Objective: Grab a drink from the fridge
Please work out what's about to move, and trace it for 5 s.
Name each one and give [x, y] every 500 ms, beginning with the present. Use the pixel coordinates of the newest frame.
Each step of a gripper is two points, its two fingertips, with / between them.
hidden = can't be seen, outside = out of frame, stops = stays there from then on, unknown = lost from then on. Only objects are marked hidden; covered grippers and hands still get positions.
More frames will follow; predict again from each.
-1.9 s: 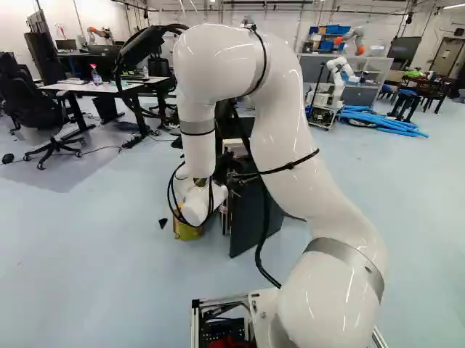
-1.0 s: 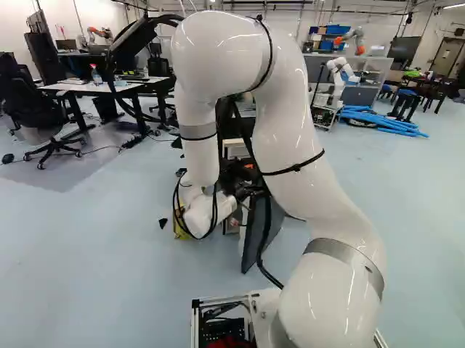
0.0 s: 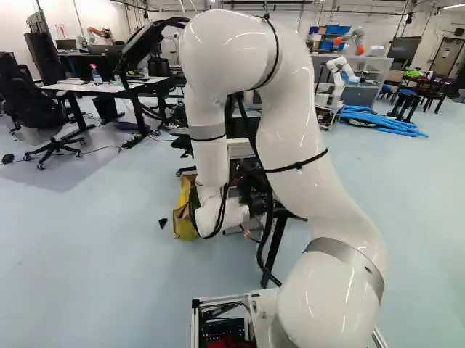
black mini fridge door: [277, 215] [288, 217] [301, 220] [310, 219] [319, 217] [327, 211] [332, 206] [335, 203] stops
robot's right gripper: [285, 181]/[313, 200] [304, 189]/[327, 216] [319, 192]/[332, 223] [331, 190]/[334, 220] [340, 190]/[336, 218] [350, 187]/[342, 214] [362, 184]/[351, 209] [366, 180]/[357, 205] [360, 172]/[364, 200] [348, 166]/[362, 192] [331, 161]/[354, 184]

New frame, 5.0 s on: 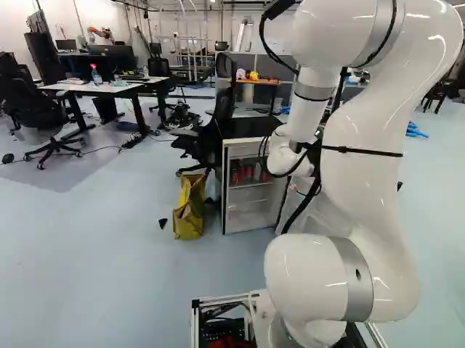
robot's right gripper: [332, 162]/[355, 184] [315, 159]/[343, 177] [301, 156]/[331, 170] [283, 155]/[313, 164] [266, 160]/[294, 164] [250, 167]/[276, 167] [245, 173]/[271, 172] [246, 178]/[271, 177] [246, 179]/[270, 179] stops

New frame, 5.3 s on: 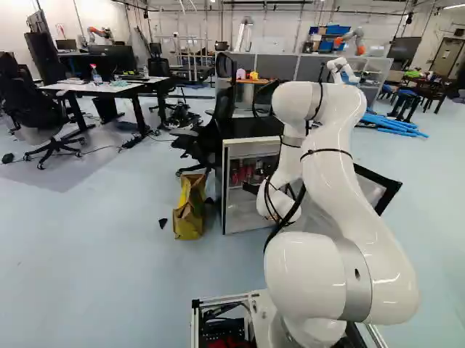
robot's right gripper: [244, 182]/[266, 181] [243, 184]/[264, 182] [242, 183]/[262, 181] [241, 180]/[261, 177] [239, 178]/[258, 174] [237, 178]/[255, 174] [235, 180]/[252, 174] [231, 183]/[248, 176] [231, 183]/[247, 177] [232, 182]/[244, 177] [234, 180]/[242, 177]

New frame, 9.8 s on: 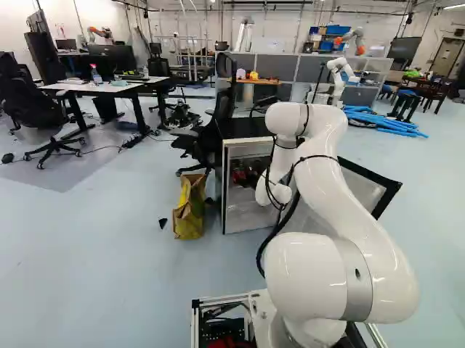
red soda can: [238, 175] [243, 175] [248, 175] [254, 175] [259, 172] [263, 168] [265, 163] [267, 157] [266, 152] [266, 146] [265, 139]
robot's right gripper: [233, 177]/[239, 174] [237, 176]/[244, 174] [242, 175]/[250, 174] [249, 175]/[257, 174] [252, 174]/[261, 174] [255, 168]/[264, 168] [258, 162]/[268, 162] [259, 156]/[268, 155] [259, 150]/[268, 150] [258, 145]/[268, 144] [258, 140]/[267, 139]

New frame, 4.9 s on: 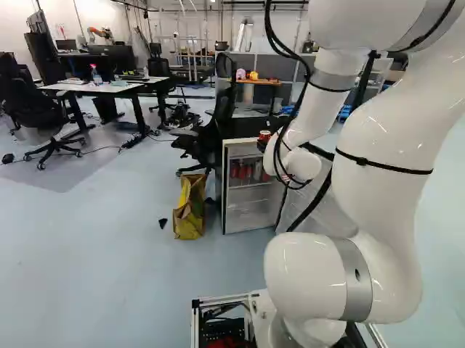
red soda can: [265, 141] [264, 135] [263, 130] [262, 127] [262, 127] [262, 126] hidden hidden hidden [262, 126] [262, 126]
robot's right gripper: [258, 141]/[267, 140] [258, 136]/[267, 134] [257, 130]/[266, 129] [256, 128]/[265, 127] [256, 127]/[265, 126] [257, 126]/[266, 126] [257, 126]/[266, 126] [251, 127]/[273, 126] [251, 130]/[276, 129] [258, 134]/[284, 134] [269, 140]/[297, 140]

